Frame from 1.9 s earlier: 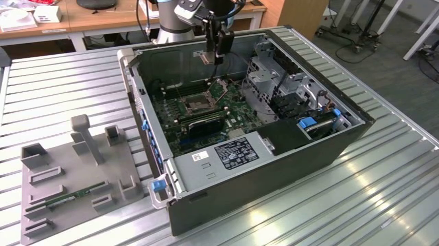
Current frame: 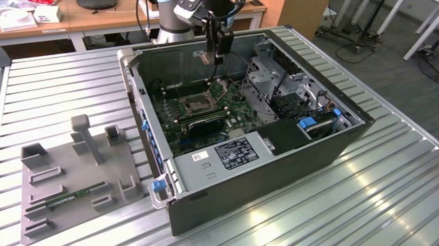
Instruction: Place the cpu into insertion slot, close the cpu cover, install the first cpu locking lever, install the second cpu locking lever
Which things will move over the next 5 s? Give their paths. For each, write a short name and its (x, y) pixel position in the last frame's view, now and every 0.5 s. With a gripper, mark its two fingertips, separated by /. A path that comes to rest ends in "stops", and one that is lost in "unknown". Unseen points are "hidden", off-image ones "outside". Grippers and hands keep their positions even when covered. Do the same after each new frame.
cpu chip: (208, 58) (207, 60) (206, 63) (205, 65) (205, 67) (204, 69) (204, 69) (204, 69) (204, 70) (204, 72) (203, 75)
gripper: (218, 67)/(212, 56) (218, 67)/(211, 57) (216, 69)/(209, 59) (215, 72)/(208, 62) (214, 75)/(207, 65) (213, 78)/(206, 67) (213, 78)/(206, 67) (213, 78)/(206, 68) (213, 78)/(206, 68) (213, 80)/(206, 70) (212, 83)/(205, 72)

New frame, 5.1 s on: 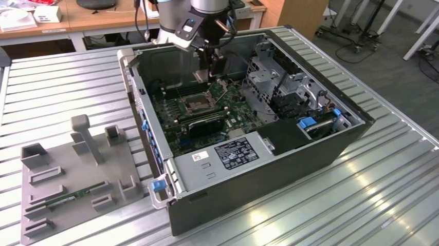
cpu chip: (203, 76) (202, 79) (201, 82) (201, 84) (201, 87) (201, 88) stops
gripper: (212, 84)/(205, 73) (210, 86)/(204, 76) (210, 89)/(203, 79) (210, 92)/(203, 81) (209, 94)/(203, 84) (209, 96)/(202, 86) stops

